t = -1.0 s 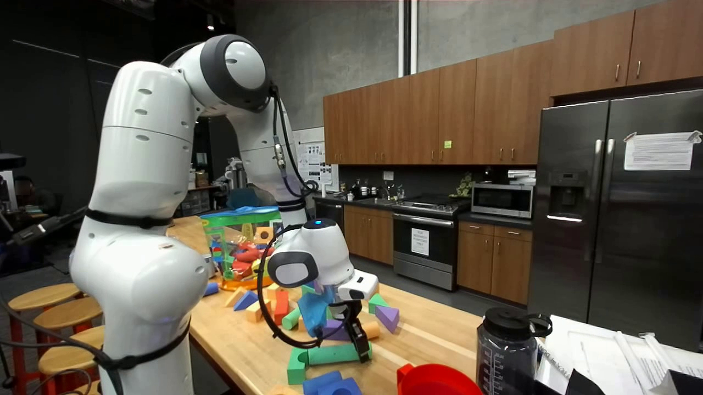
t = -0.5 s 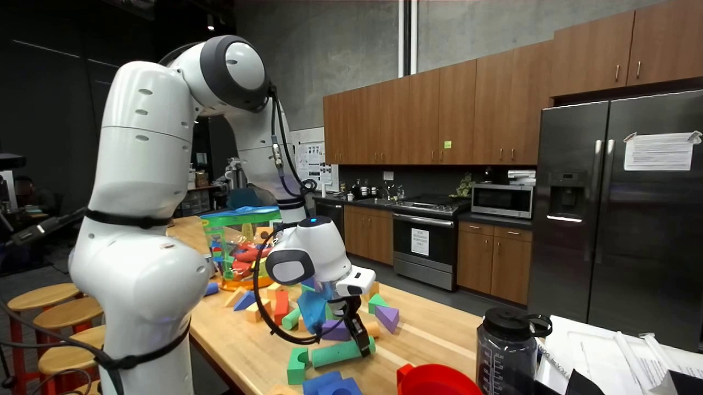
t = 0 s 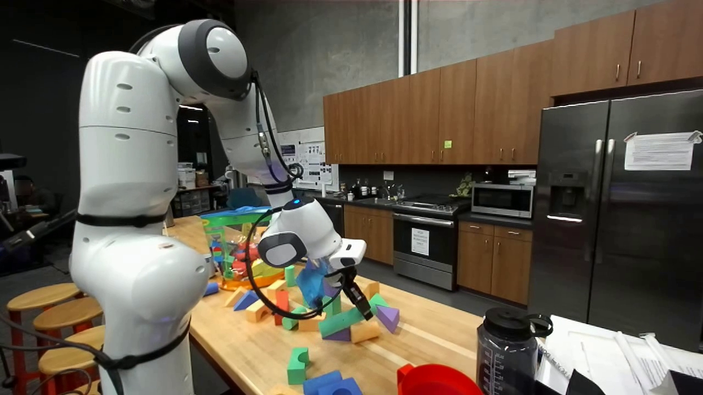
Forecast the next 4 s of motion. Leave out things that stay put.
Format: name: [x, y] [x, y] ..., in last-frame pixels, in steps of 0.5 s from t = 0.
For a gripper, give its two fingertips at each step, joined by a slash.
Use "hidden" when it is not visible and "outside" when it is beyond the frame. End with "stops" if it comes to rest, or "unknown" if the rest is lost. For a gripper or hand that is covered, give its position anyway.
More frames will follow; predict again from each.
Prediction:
long green foam cylinder: [347, 318] [349, 296] [351, 280] [346, 272] [340, 271] [335, 270] [329, 266] [320, 259] [313, 258]
gripper: [369, 319]/[363, 312] [370, 295]/[364, 288] [372, 277]/[366, 271] [365, 270]/[359, 264] [357, 276]/[352, 269] [353, 276]/[351, 268] [349, 268]/[348, 259] [339, 261]/[338, 252] [322, 263]/[322, 254]

